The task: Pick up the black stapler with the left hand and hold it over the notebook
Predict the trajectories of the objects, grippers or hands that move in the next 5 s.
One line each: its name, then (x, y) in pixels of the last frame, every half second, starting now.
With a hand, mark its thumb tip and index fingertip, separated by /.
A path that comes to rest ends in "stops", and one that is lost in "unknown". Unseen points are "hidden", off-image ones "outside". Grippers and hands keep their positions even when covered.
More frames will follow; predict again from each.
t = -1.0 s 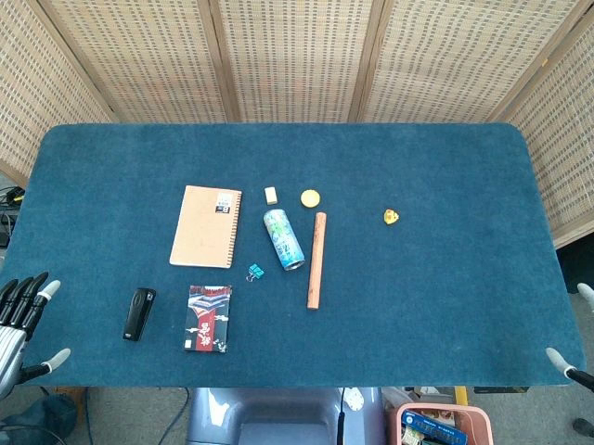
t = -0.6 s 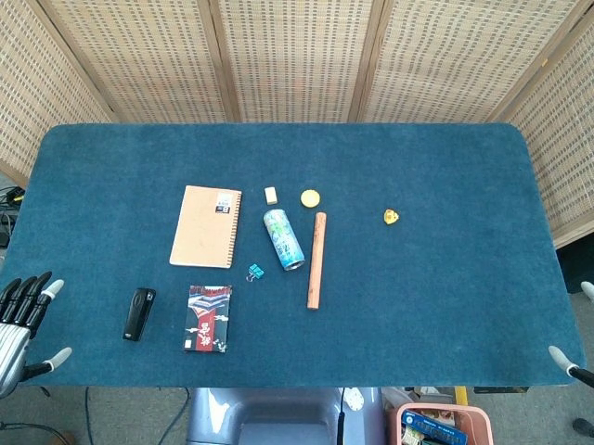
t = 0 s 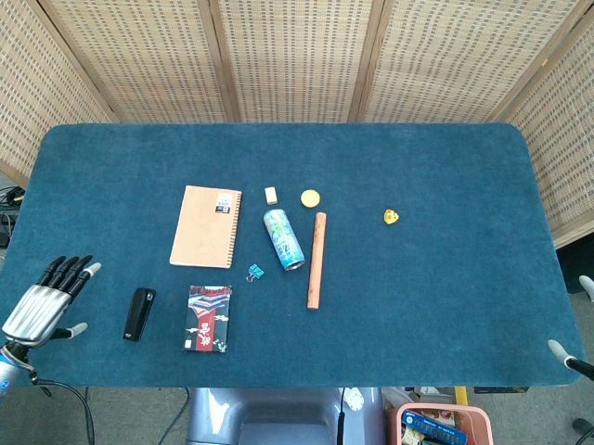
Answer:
black stapler: (139, 314) (139, 314) (148, 317) (148, 317) (149, 317) (149, 311) (148, 279) (166, 237) (190, 228) (199, 232) (199, 232)
left robot hand: (86, 325)/(99, 264) (123, 333)/(144, 277) (159, 341)/(182, 288) (139, 333)/(176, 284) (145, 329)/(172, 300) (155, 327)/(172, 311) (157, 295)/(175, 281) (175, 253)/(194, 238) (197, 244)/(219, 227) (198, 255)/(235, 223) (196, 259)/(239, 219)
right robot hand: (549, 341)/(581, 277) (557, 341)/(591, 277) (565, 342)/(592, 280) (564, 342)/(592, 280) (562, 341)/(592, 279) (561, 340)/(592, 278) (558, 340)/(591, 277) (557, 337)/(587, 274) (562, 334)/(592, 273) stops

